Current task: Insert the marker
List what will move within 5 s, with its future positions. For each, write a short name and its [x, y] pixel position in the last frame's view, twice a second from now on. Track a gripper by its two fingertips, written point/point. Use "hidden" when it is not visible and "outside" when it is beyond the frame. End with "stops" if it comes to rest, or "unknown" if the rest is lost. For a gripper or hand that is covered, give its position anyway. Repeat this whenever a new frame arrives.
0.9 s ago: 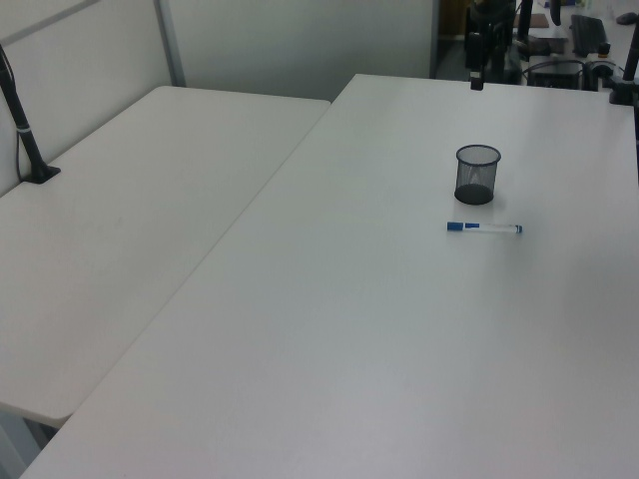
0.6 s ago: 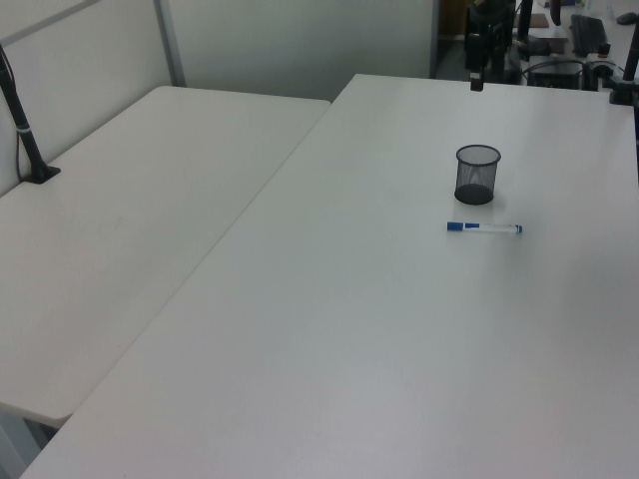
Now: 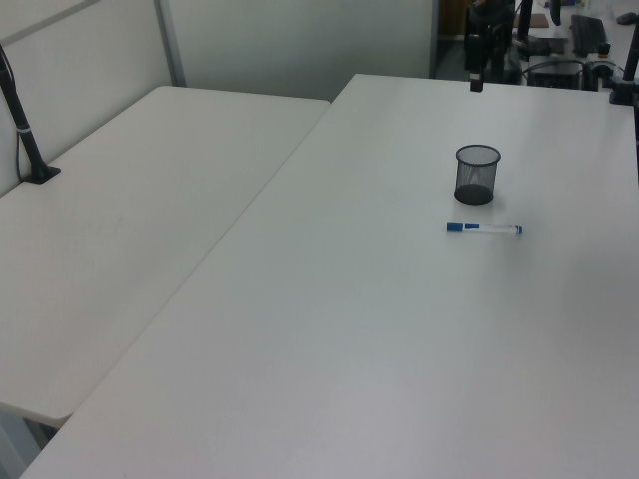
blue and white marker: [484, 228] [484, 228] [484, 228] [484, 228] [484, 228] [484, 228] [484, 228] [484, 228] [484, 232] [482, 228] [476, 206]
gripper: [495, 75]/[476, 91] [495, 75]/[476, 91] [494, 81]/[475, 97] [480, 119]/[466, 138] [459, 178]/[448, 200] [465, 198]/[458, 219] [469, 211]/[463, 230] [460, 225]/[457, 240] [459, 229]/[457, 235] [458, 229]/[457, 234] [449, 210]/[448, 214]

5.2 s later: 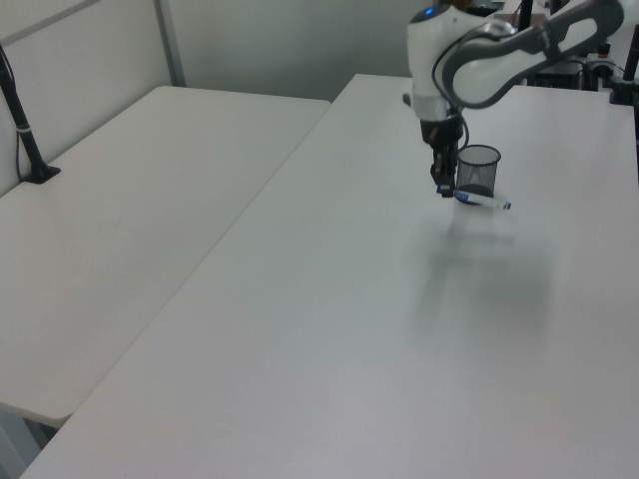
blue and white marker: [473, 199] [484, 146] [478, 124] [467, 128] [466, 132] [464, 143] [465, 146] [469, 161] [472, 170] stops
gripper: [449, 192]/[447, 196] [462, 136]/[459, 140] [457, 112]/[455, 115] [448, 116]/[444, 119] [448, 119]/[445, 122] [447, 131]/[444, 134] [448, 133]/[445, 137] [453, 129]/[442, 140] [467, 120]/[450, 138] [484, 79]/[467, 96] [494, 62]/[477, 77]

